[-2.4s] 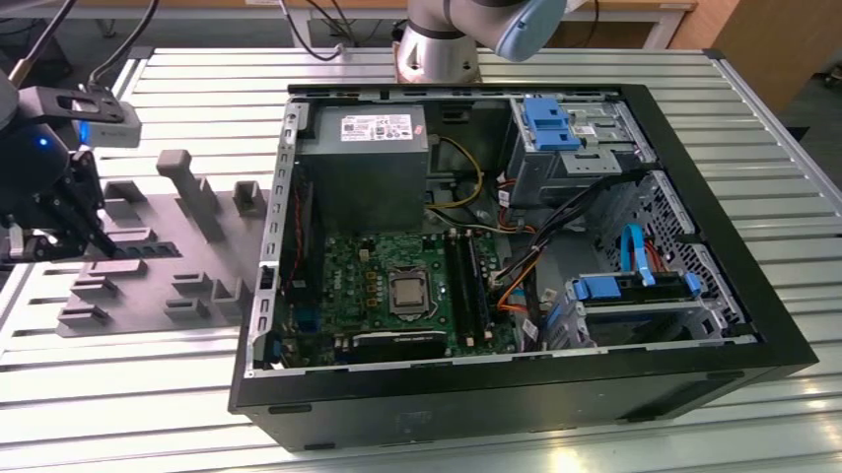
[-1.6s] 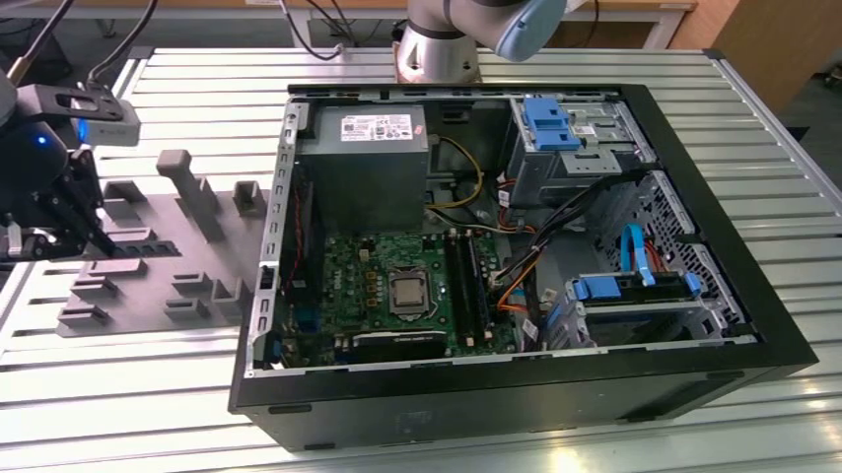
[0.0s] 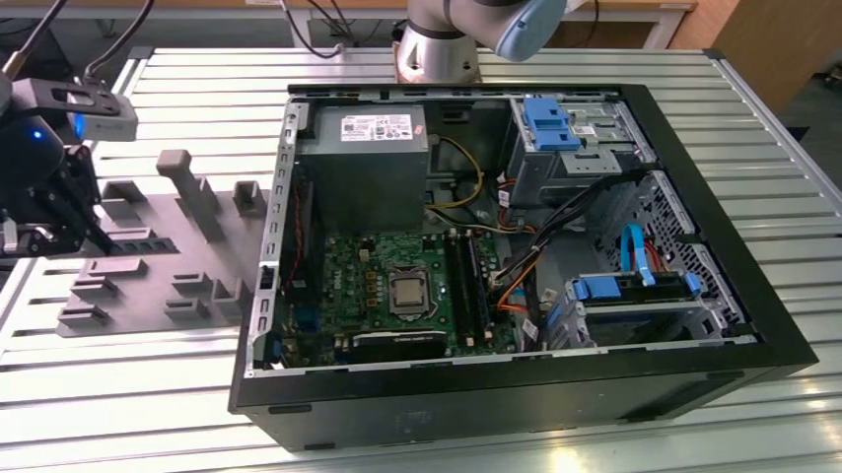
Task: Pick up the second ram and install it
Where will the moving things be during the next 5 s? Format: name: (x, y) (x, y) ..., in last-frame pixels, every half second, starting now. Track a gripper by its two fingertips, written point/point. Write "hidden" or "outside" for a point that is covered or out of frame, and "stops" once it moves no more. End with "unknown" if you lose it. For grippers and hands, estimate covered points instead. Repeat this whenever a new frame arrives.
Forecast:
RAM stick: (107, 248) (106, 247) (105, 247) (104, 246) (104, 246) (103, 245) (102, 244) (100, 242) (98, 238) (94, 234) (91, 231)
gripper: (104, 254)/(103, 257) (103, 252)/(102, 256) (103, 252)/(101, 255) (102, 251)/(101, 254) (101, 250)/(100, 253) (101, 250)/(100, 253) (100, 249)/(99, 252) (98, 246)/(96, 250) (95, 243)/(93, 247) (91, 239)/(89, 243) (87, 236)/(86, 239)

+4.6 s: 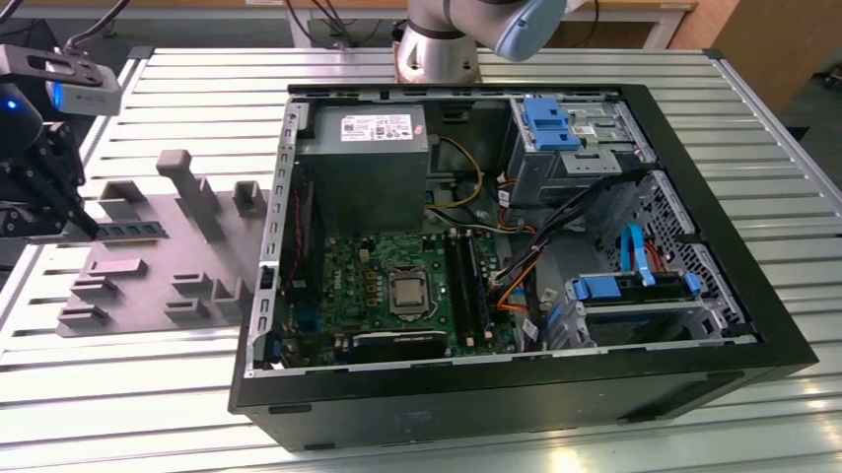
RAM stick: (93, 233) (91, 230) (88, 227) (86, 223) (83, 218) (80, 215) (76, 211) (74, 208) (71, 204) (68, 201) (65, 198)
gripper: (90, 239)/(89, 242) (86, 235)/(85, 238) (83, 231)/(81, 235) (80, 228)/(78, 231) (77, 225)/(75, 228) (73, 221)/(72, 224) (70, 218)/(69, 221) (67, 214)/(65, 217) (64, 211)/(62, 214) (61, 207)/(59, 211) (58, 204)/(57, 207)

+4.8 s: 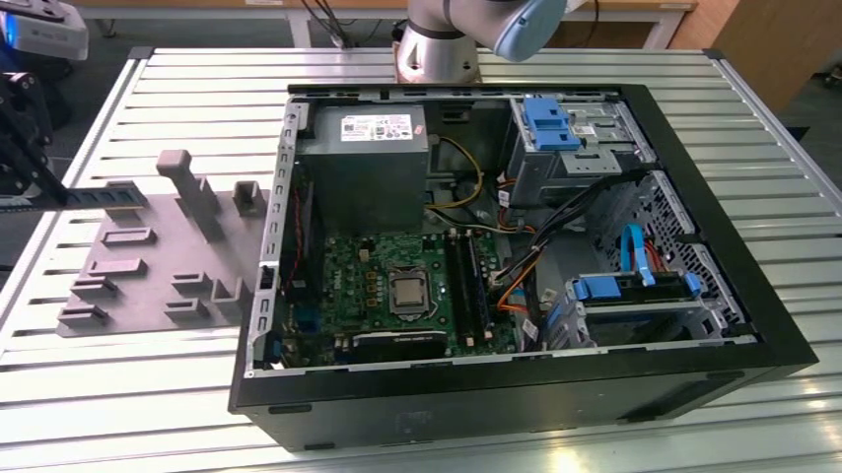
RAM stick: (66, 200) (63, 196) (60, 192) (57, 189) (54, 185) (51, 182) (48, 179) (44, 174) stops
gripper: (59, 205)/(58, 209) (56, 202)/(55, 205) (54, 199)/(52, 202) (51, 196)/(49, 199) (48, 193)/(46, 196) (45, 189)/(43, 193) (42, 186)/(40, 189) (39, 182)/(36, 185) stops

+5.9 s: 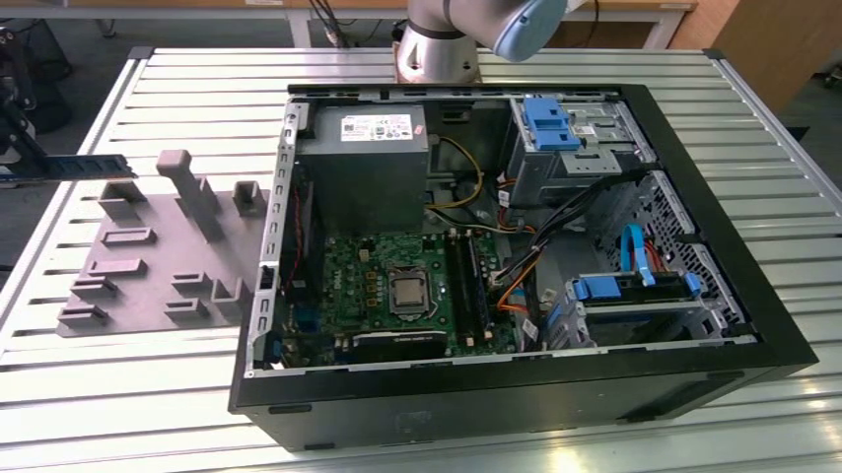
RAM stick: (47, 168) (43, 164) (39, 159) (35, 154) (35, 152) (40, 152) (44, 152) (47, 152) (51, 152) stops
gripper: (42, 176)/(40, 179) (37, 169)/(35, 172) (29, 161)/(27, 164) (29, 161)/(27, 164) (31, 160)/(29, 164) (37, 160)/(35, 164) (41, 160)/(39, 164) (45, 160)/(43, 164) (48, 160)/(46, 163) stops

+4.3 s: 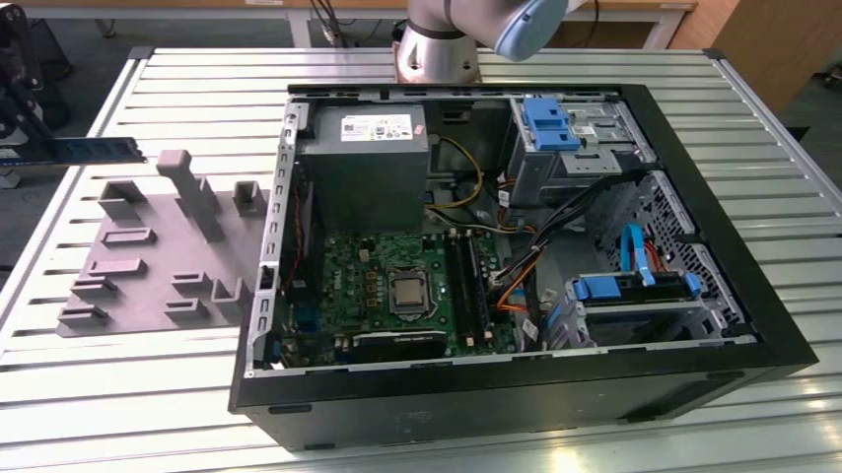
RAM stick: (53, 152) (55, 152) (57, 152) (59, 152) (61, 152) (63, 152) (67, 151) (69, 151) stops
gripper: (50, 160)/(48, 163) (53, 160)/(51, 163) (55, 160)/(53, 163) (56, 160)/(54, 163) (57, 160)/(55, 163) (59, 160)/(57, 163) (64, 160)/(62, 163) (66, 160)/(64, 163) stops

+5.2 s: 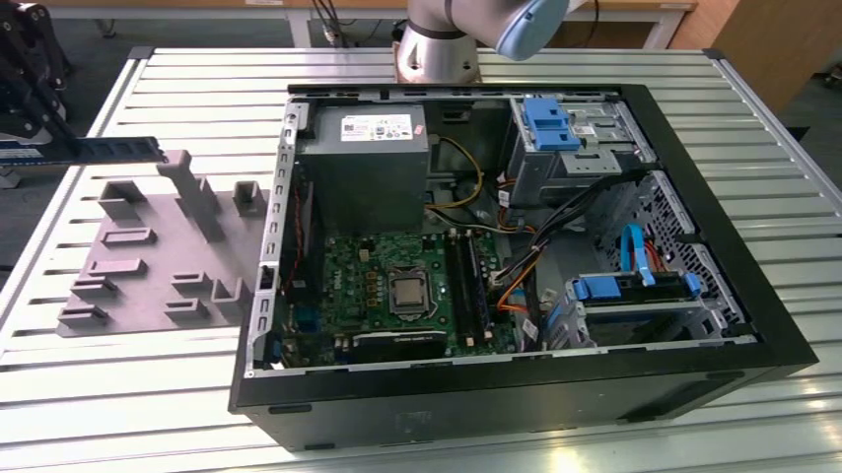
RAM stick: (75, 151) (77, 151) (79, 151) (81, 151) (83, 151) (86, 151) (88, 151) (92, 151) (96, 151) (99, 151) (103, 151)
gripper: (72, 159)/(70, 163) (74, 159)/(72, 163) (76, 159)/(74, 163) (78, 159)/(77, 162) (81, 159)/(80, 162) (85, 159)/(83, 162) (88, 159)/(86, 162) (92, 159)/(90, 162) (95, 159)/(93, 162) (98, 159)/(97, 162) (102, 159)/(100, 162)

